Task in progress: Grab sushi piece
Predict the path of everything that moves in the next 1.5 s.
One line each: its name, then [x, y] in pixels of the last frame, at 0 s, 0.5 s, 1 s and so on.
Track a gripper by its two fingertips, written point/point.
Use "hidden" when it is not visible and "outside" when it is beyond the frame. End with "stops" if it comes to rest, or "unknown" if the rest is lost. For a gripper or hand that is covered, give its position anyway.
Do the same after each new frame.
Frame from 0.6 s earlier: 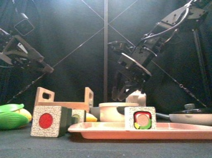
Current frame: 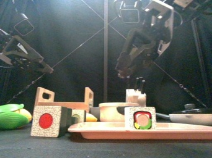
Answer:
right gripper: [122, 77]/[119, 75] [133, 94]/[130, 92] [136, 110]/[133, 107] [139, 119]/[135, 115]

